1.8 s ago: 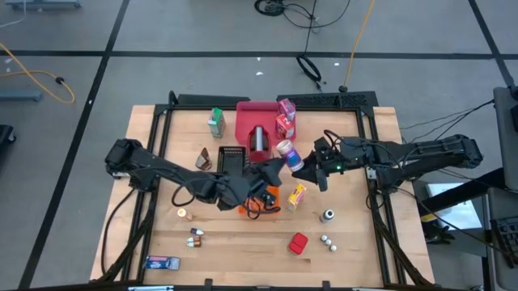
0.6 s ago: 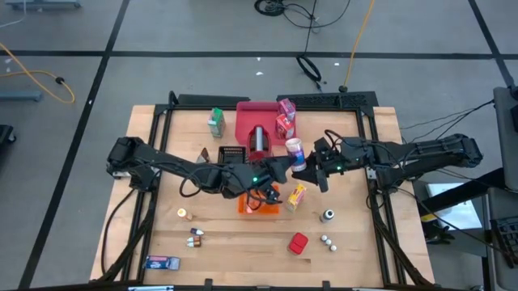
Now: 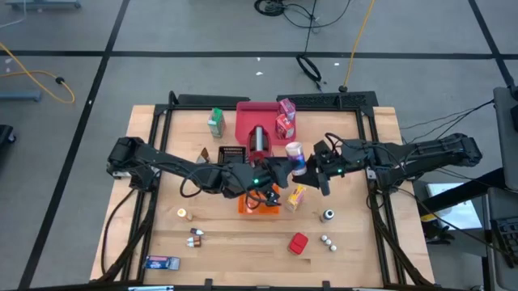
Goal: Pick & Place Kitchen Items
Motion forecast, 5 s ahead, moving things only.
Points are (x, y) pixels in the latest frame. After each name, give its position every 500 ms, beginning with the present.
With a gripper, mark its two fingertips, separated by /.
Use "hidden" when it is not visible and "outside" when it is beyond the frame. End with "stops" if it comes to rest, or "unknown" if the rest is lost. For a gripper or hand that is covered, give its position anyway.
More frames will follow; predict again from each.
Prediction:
purple and white bottle: (296, 159) (293, 162) (292, 163) (289, 159) (272, 134) (240, 116) (220, 131) (221, 153) (223, 157) (221, 157) (225, 160)
robot's left gripper: (299, 159)/(291, 156) (300, 159)/(292, 154) (297, 158)/(292, 155) (292, 149)/(286, 148) (267, 123)/(265, 127) (232, 107)/(236, 113) (214, 123)/(218, 132) (222, 150)/(225, 159) (226, 153)/(229, 161) (222, 156)/(226, 162) (226, 158)/(229, 164)

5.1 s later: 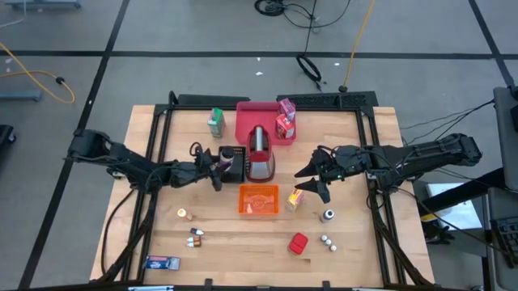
purple and white bottle: (226, 160) (229, 162) (232, 169) stops
brown wedge-shaped item: hidden hidden hidden hidden (210, 157) (210, 157) (210, 157) (212, 156) (213, 155) (216, 154) (223, 158)
robot's left gripper: (227, 158)/(231, 164) (231, 159)/(234, 166) (230, 157)/(236, 168) (232, 157)/(237, 169) (226, 150)/(233, 163) (207, 149)/(218, 159) (205, 156)/(215, 165) (206, 156)/(212, 161) (209, 158)/(209, 158) (215, 152)/(215, 152) (219, 156)/(219, 156)

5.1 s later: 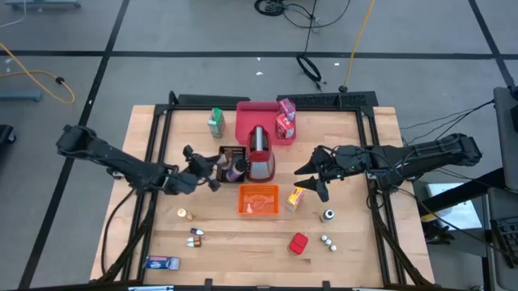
dark bottle with white top: (327, 216) (327, 216) (327, 216) (327, 216) (327, 216) (327, 216) (327, 216) (327, 216) (327, 215) (325, 215) (314, 213)
robot's left gripper: (221, 156)/(221, 156) (230, 161)/(230, 161) stops
robot's right gripper: (294, 184)/(294, 174) (294, 184)/(294, 174) (294, 185)/(294, 175) (294, 185)/(294, 176) (295, 188)/(294, 177) (307, 216)/(304, 205) (319, 222)/(318, 211) (323, 219)/(324, 209) (323, 219)/(324, 209) (321, 218)/(322, 212) (312, 221)/(312, 214)

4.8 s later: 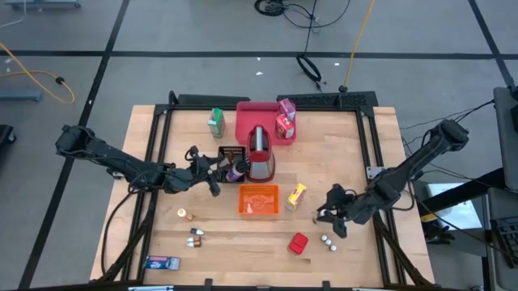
dark bottle with white top: (321, 215) (303, 210) (285, 199) (276, 188) (272, 189) (264, 191) (257, 193) stops
robot's right gripper: (317, 219)/(318, 212) (303, 213)/(302, 205) (282, 200)/(282, 193) (272, 188)/(273, 182) (269, 190)/(270, 184) (269, 189)/(271, 182) (268, 188)/(269, 182) (273, 199)/(273, 192) (300, 238)/(297, 230) (315, 247)/(314, 239) (320, 244)/(320, 238)

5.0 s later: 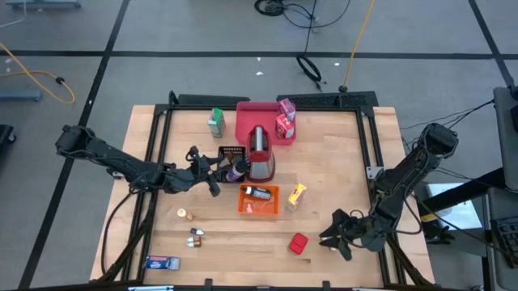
tiny white-capped bottle: (324, 238) (324, 238) (324, 238) (324, 238) hidden hidden (310, 223) (296, 204) (278, 199) (269, 203) (266, 204)
robot's right gripper: (320, 244)/(320, 238) (322, 244)/(323, 238) (321, 241)/(323, 235) (321, 242)/(323, 236) (320, 239)/(321, 237) (317, 238)/(317, 235) (308, 225)/(308, 222) (295, 203)/(295, 201) (275, 200)/(276, 197) (264, 205)/(264, 202) (264, 205)/(265, 202)

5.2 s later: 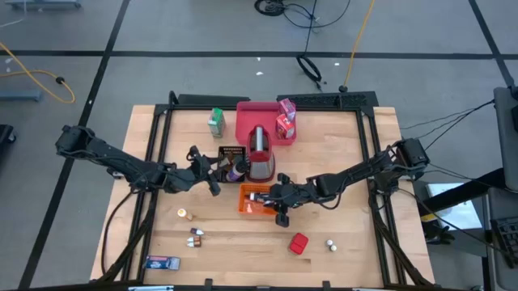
tiny white-capped bottle: (266, 203) (265, 203) (263, 204) (259, 206) stops
yellow carton: hidden hidden hidden (296, 197) (296, 197) (296, 196) (296, 196) (294, 194) (294, 194) (290, 194) (280, 183)
robot's right gripper: (264, 205)/(264, 201) (262, 205)/(263, 201) (261, 205)/(261, 199) (261, 204)/(261, 195) (280, 220)/(278, 211) (303, 199)/(304, 190) (308, 194)/(310, 186) (303, 191)/(305, 183) (302, 189)/(303, 186) (301, 189)/(301, 189) (293, 180)/(293, 180)

